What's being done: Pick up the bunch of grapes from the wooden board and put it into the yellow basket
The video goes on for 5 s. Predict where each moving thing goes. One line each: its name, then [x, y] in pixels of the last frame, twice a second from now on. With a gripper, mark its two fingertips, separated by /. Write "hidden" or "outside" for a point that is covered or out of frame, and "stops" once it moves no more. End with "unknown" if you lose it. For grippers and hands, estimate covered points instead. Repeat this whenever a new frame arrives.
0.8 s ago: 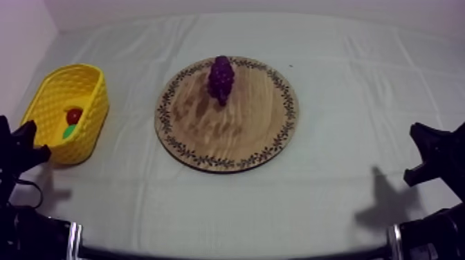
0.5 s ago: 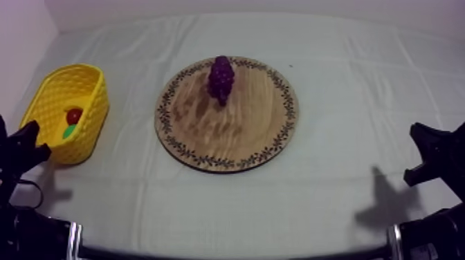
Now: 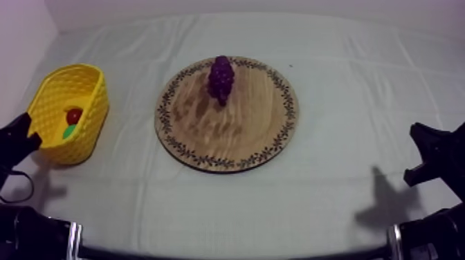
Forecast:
robot's left gripper: [32, 121]/[32, 121] [11, 65]/[11, 65] outside outside outside outside [198, 4]/[228, 3] [184, 18]/[236, 15] [188, 51]/[236, 49] [195, 66]/[239, 65] [199, 81]/[241, 82]

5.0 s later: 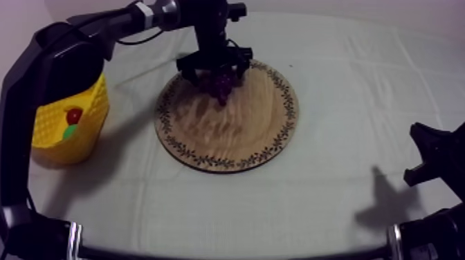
purple bunch of grapes: [221, 79] [219, 78] [211, 62] [153, 41] [73, 47] [65, 72] [57, 97] [51, 118] [56, 121] [61, 124] [61, 124]
robot's left gripper: [199, 81]/[241, 82] [209, 78]/[234, 78] [204, 63]/[228, 63] [155, 40]/[181, 41] [77, 41]/[103, 41] [52, 69]/[76, 69] [47, 108]/[70, 108] [40, 108]/[75, 107] [35, 85]/[61, 79] [21, 83]/[24, 83] [33, 117]/[33, 117]

